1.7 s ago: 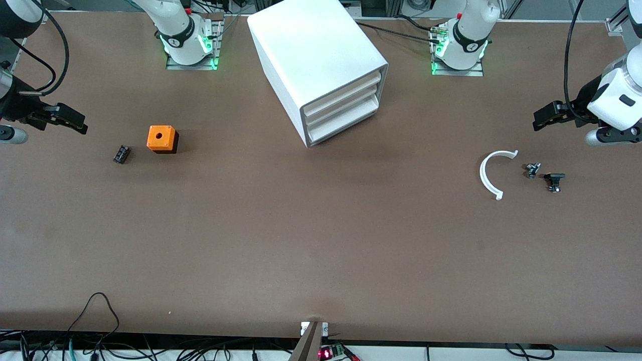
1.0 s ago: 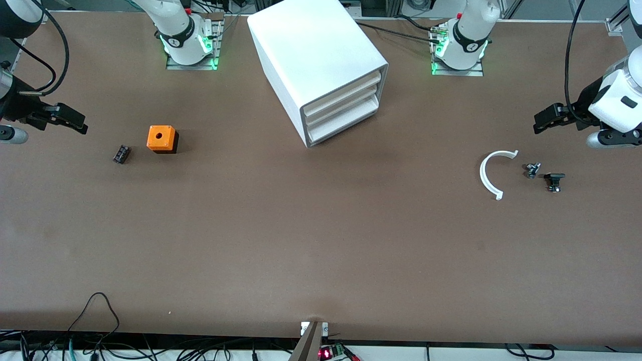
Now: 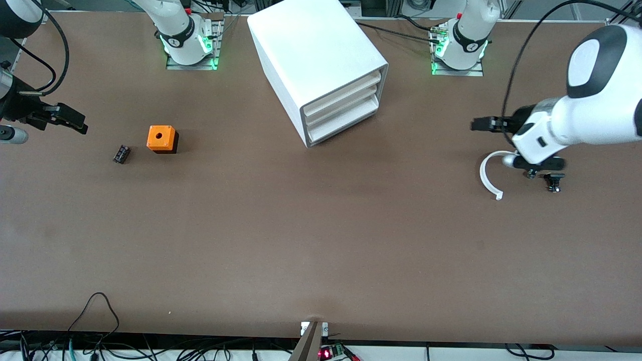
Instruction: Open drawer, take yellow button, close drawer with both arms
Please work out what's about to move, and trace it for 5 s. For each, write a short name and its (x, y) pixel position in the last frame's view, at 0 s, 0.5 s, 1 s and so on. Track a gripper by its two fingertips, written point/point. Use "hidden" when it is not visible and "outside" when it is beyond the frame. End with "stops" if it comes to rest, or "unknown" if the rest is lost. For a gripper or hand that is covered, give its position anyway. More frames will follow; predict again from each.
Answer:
white top drawer: (327, 66) (327, 66) (327, 66) (327, 66) (341, 87) (356, 109) (359, 114) stops
robot's left gripper: (475, 127)/(506, 129) (397, 100)/(417, 104) (355, 88)/(374, 96) (354, 83)/(368, 89) (370, 99)/(376, 102) (390, 127)/(395, 129) (394, 136)/(408, 141) (468, 161)/(482, 164) (537, 138)/(567, 145) (541, 129)/(581, 127) (540, 131)/(579, 126)
robot's right gripper: (46, 127)/(84, 131) (46, 127)/(84, 131) (48, 125)/(85, 128) (68, 127)/(106, 128) (137, 141)/(172, 134) (189, 148)/(223, 135) (284, 143)/(312, 118) (344, 131)/(361, 103) (348, 135)/(356, 107) (347, 137)/(351, 109) (348, 132)/(350, 105)

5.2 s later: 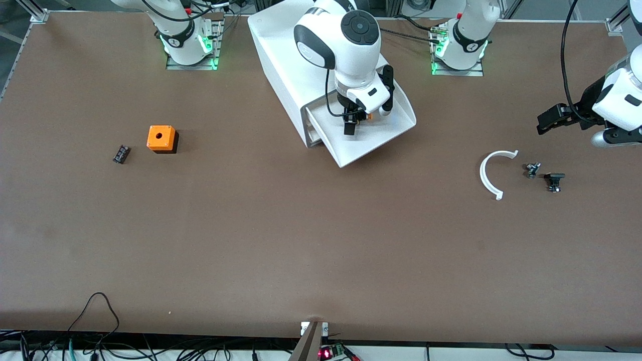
white top drawer: (359, 114) (359, 114) (359, 114) (359, 114) (359, 114) (359, 114) (359, 114) (356, 109) (345, 94) (335, 78) (327, 66)
yellow button with black body: (358, 114) (359, 118) (360, 121) (357, 127) (354, 133) (283, 188) (197, 215) (147, 218) (152, 211) (158, 204) (162, 199)
robot's left gripper: (540, 131)/(580, 126) (541, 131)/(581, 126) (541, 131)/(581, 126) (541, 130)/(581, 125) (535, 131)/(575, 127) (495, 154)/(531, 150) (415, 173)/(443, 163) (379, 157)/(403, 144) (353, 125)/(378, 114) (347, 111)/(373, 102) (346, 110)/(372, 100)
robot's right gripper: (348, 132)/(349, 105) (347, 134)/(348, 109) (347, 129)/(348, 116) (350, 130)/(350, 118) (341, 142)/(344, 129) (265, 191)/(275, 178) (179, 209)/(192, 201) (119, 218)/(129, 208) (137, 210)/(143, 199) (148, 204)/(152, 193) (143, 210)/(152, 190)

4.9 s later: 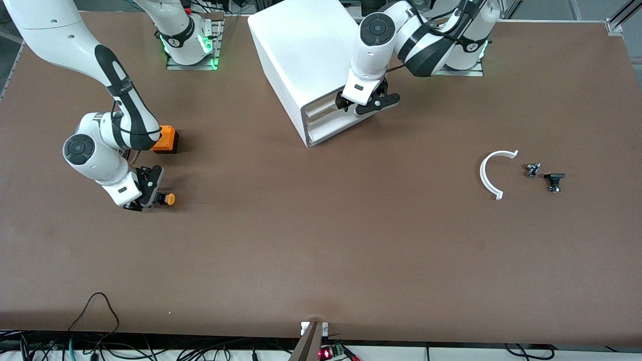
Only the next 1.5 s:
robot's left gripper: (346, 109)/(372, 100) (375, 141)/(400, 129) (456, 143)/(488, 132) (519, 122)/(556, 115)
robot's right gripper: (146, 206)/(153, 190) (145, 214)/(159, 188) (140, 208)/(165, 185) (144, 191)/(174, 186)

